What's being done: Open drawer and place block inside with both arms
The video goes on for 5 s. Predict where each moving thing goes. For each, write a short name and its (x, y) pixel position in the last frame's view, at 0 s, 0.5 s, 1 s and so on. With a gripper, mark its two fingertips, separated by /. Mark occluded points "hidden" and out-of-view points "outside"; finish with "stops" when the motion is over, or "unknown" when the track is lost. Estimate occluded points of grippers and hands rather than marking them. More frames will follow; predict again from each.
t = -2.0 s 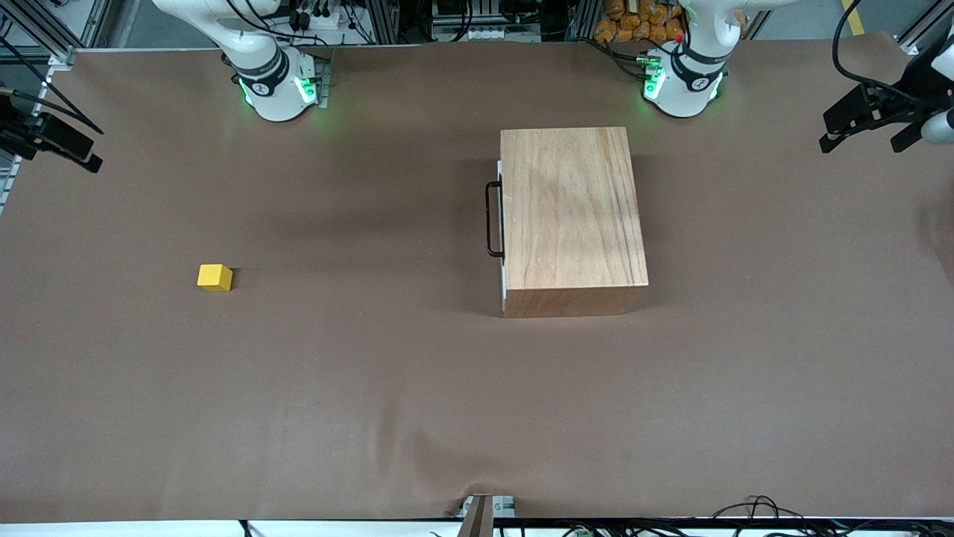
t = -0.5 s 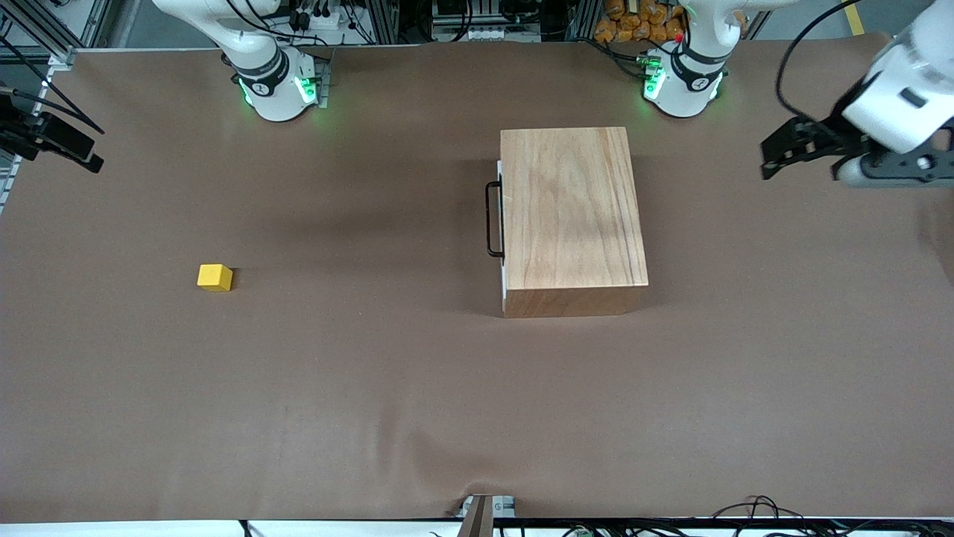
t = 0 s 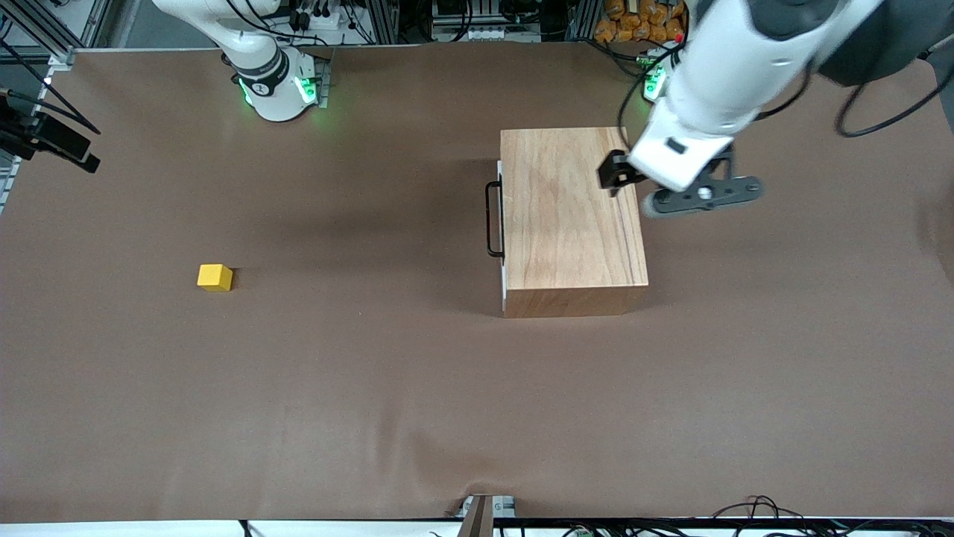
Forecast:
wooden drawer with black handle: (560, 221) (560, 221) (560, 221) (560, 221) (560, 221) (560, 221) (560, 221) (556, 221) (549, 221) (535, 221) (521, 221)
robot's left gripper: (614, 190)/(672, 182) (502, 209)/(555, 199) (456, 227)/(501, 217) (440, 217)/(482, 210) (450, 216)/(490, 212) (454, 221)/(492, 218) (455, 222)/(492, 218) (447, 222)/(485, 219) (436, 223)/(474, 221) (416, 224)/(456, 224) (401, 226)/(442, 228)

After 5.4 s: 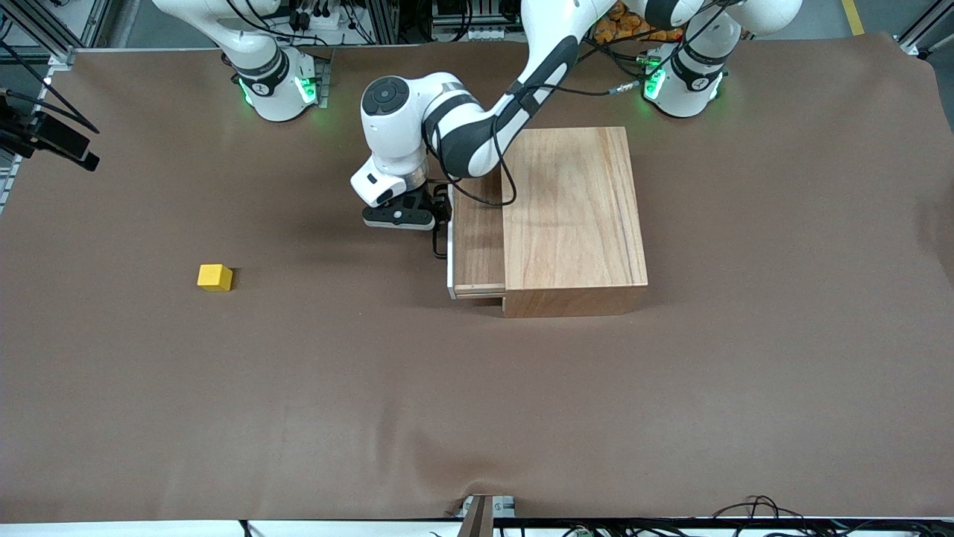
yellow block: (215, 277) (215, 277) (215, 277) (215, 277) (215, 277) (215, 277) (215, 277) (223, 276) (260, 268) (350, 241) (448, 217)
robot's left gripper: (394, 223)/(435, 225) (386, 219)/(428, 221) (403, 207)/(452, 205) (493, 195)/(551, 181) (650, 194)/(713, 176) (800, 210)/(866, 195) (846, 214)/(910, 201) (829, 209)/(890, 198) (820, 219)/(882, 213) (833, 217)/(896, 215) (832, 212)/(895, 211)
robot's right gripper: (36, 153)/(95, 165) (36, 153)/(95, 165) (45, 159)/(103, 171) (92, 214)/(143, 224) (138, 265)/(181, 269) (176, 274)/(214, 278) (188, 276)/(225, 275) (208, 274)/(232, 271) (212, 269)/(235, 265) (338, 235)/(365, 230) (432, 202)/(459, 199)

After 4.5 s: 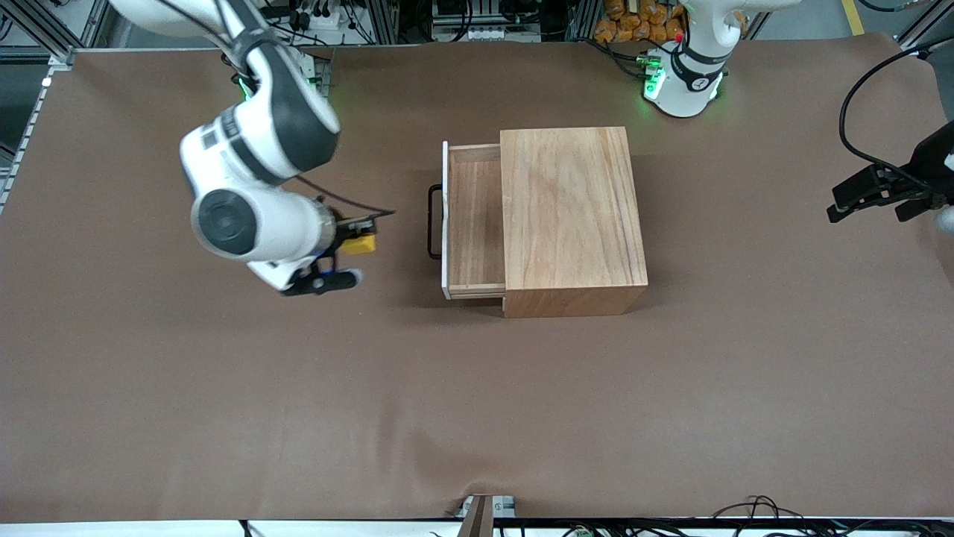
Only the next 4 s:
yellow block: (358, 239) (449, 217) (467, 225) stops
robot's right gripper: (344, 232)/(371, 227) (436, 201)/(463, 198) (453, 214)/(479, 212) (448, 216)/(491, 213) (363, 244)/(412, 249) (205, 263)/(255, 283) (71, 211)/(133, 227) (34, 174)/(98, 187) (16, 168)/(82, 177)

